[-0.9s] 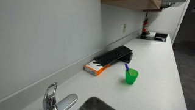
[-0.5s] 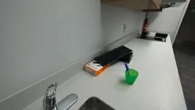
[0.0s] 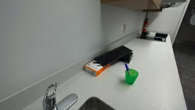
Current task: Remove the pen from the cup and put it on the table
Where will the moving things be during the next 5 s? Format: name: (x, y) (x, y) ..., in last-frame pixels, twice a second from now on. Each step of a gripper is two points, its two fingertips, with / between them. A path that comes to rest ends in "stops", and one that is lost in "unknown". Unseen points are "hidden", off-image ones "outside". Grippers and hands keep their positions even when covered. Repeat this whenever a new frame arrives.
gray pen with blue cap: (129, 73) (129, 73) (129, 73) (129, 73) (129, 73) (129, 73) (129, 73) (129, 73) (130, 70) (132, 64) (131, 74)
black robot gripper: outside (168, 59)/(178, 51) (159, 59)/(168, 53) (133, 59)/(145, 55) (128, 57)/(141, 57) (128, 60)/(141, 59) (126, 66)/(138, 63) (126, 67)/(133, 65) (127, 64)/(130, 63) (129, 56)/(132, 55) (126, 65)/(130, 64)

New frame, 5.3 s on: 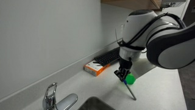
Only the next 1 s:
black robot gripper: (122, 81)/(125, 80) (116, 82)/(124, 78) (112, 83)/(122, 76)

